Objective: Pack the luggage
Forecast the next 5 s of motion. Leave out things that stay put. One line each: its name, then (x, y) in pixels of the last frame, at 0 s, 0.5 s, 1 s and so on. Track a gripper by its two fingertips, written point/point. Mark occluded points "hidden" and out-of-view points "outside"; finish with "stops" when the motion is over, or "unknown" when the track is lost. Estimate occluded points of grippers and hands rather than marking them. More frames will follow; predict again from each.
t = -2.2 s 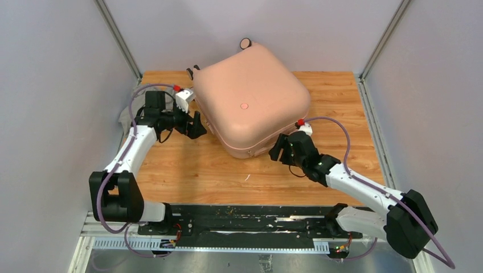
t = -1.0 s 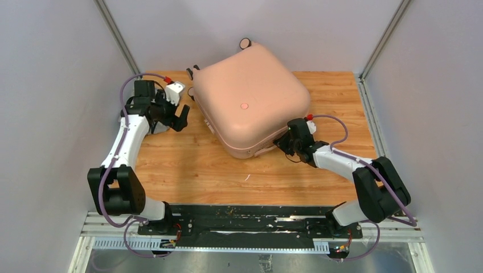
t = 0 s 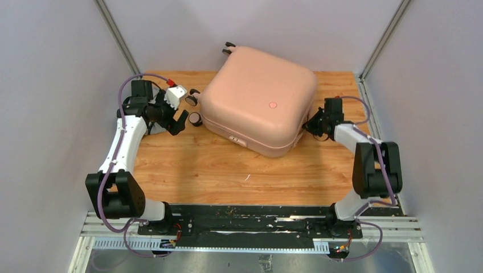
pink hard-shell suitcase: (257, 100) (252, 95) (257, 98) (259, 99) (258, 99) (246, 102) (237, 104) stops
robot's left gripper: (169, 114)/(185, 127) (167, 104)/(181, 120) (179, 87)/(188, 105) (192, 85)/(195, 105) (199, 95)/(199, 109) (178, 105)/(179, 120) stops
robot's right gripper: (303, 127)/(304, 128) (300, 116)/(301, 117) (304, 122)/(305, 123) (307, 123)/(309, 124) (304, 121)/(305, 122) (287, 118)/(288, 119) (291, 128)/(297, 130) (278, 142)/(283, 139) (276, 143)/(279, 140) stops

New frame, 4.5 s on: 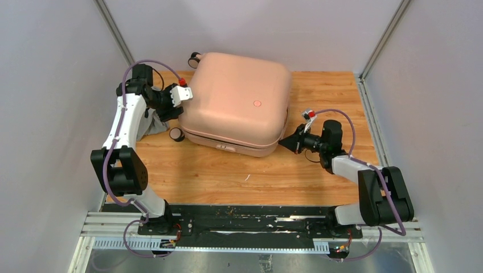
robot's right gripper: (279, 142)/(279, 142) (278, 142)/(278, 142) (273, 147)/(273, 147) (282, 145)/(293, 140) (279, 142)/(287, 138) (277, 140)/(280, 138) (280, 139)/(280, 139) (281, 140)/(281, 140) (272, 150)/(272, 150) (285, 141)/(294, 137) (282, 139)/(289, 136)

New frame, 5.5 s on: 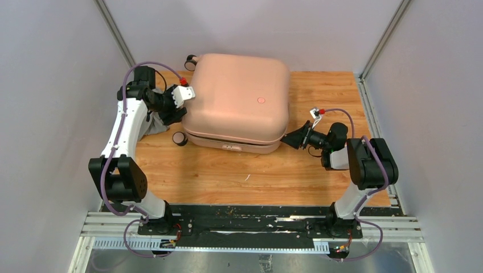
robot's right gripper: (280, 138)/(283, 136) (281, 136)/(281, 136) (283, 136)/(283, 136) (284, 138)/(284, 138) (281, 143)/(281, 143) (277, 152)/(277, 152) (277, 157)/(277, 157) (274, 157)/(274, 157) (278, 158)/(278, 158) (276, 159)/(276, 159) (286, 152)/(290, 151)

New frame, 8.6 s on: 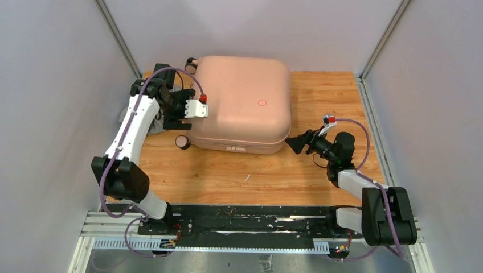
robot's left gripper: (181, 105)/(179, 127) (180, 117)/(180, 126) (180, 110)/(180, 120) (178, 108)/(178, 118) (174, 108)/(174, 119) (175, 110)/(175, 120) (175, 110)/(175, 120) (174, 110)/(175, 120) (174, 112)/(176, 123) (172, 108)/(175, 120) (170, 107)/(174, 118)
robot's right gripper: (287, 139)/(298, 135) (291, 137)/(301, 134) (286, 136)/(292, 133) (282, 134)/(286, 131) (277, 135)/(278, 133) (278, 134)/(278, 134) (280, 134)/(280, 134) (278, 139)/(278, 139) (276, 145)/(276, 145) (276, 147)/(276, 147) (277, 149)/(277, 149)

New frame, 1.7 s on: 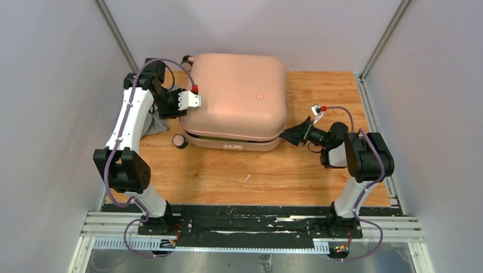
pink hard-shell suitcase: (235, 102) (233, 102) (232, 102) (233, 103) (233, 104) (235, 105) (236, 106) (237, 107) (239, 108) (240, 109) (242, 110)
robot's right gripper: (280, 134)/(283, 131) (278, 134)/(278, 134) (278, 134)/(278, 134) (280, 134)/(280, 134) (278, 142)/(278, 142) (279, 146)/(279, 146) (273, 148)/(273, 148) (278, 149)/(278, 149) (276, 154)/(276, 154) (279, 153)/(279, 153) (274, 159)/(277, 157)

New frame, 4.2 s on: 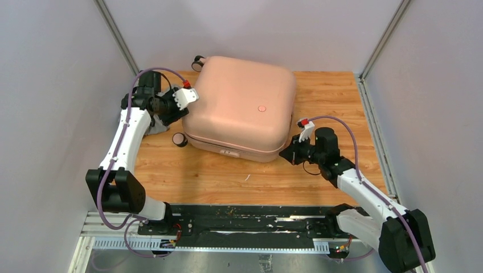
robot's left gripper: (172, 108)/(178, 119) (170, 108)/(176, 119) (178, 112)/(184, 124) (202, 91)/(210, 117) (276, 127)/(262, 147) (285, 127)/(268, 143) (284, 116)/(269, 132) (280, 113)/(266, 131) (277, 112)/(263, 130) (270, 109)/(259, 126) (267, 97)/(258, 113)
robot's right gripper: (280, 153)/(280, 153) (271, 160)/(271, 160) (275, 158)/(283, 155) (301, 147)/(312, 150) (298, 140)/(305, 144) (295, 140)/(299, 143) (292, 141)/(295, 142) (295, 137)/(302, 138) (292, 136)/(297, 136) (291, 133)/(291, 133) (291, 134)/(291, 134)

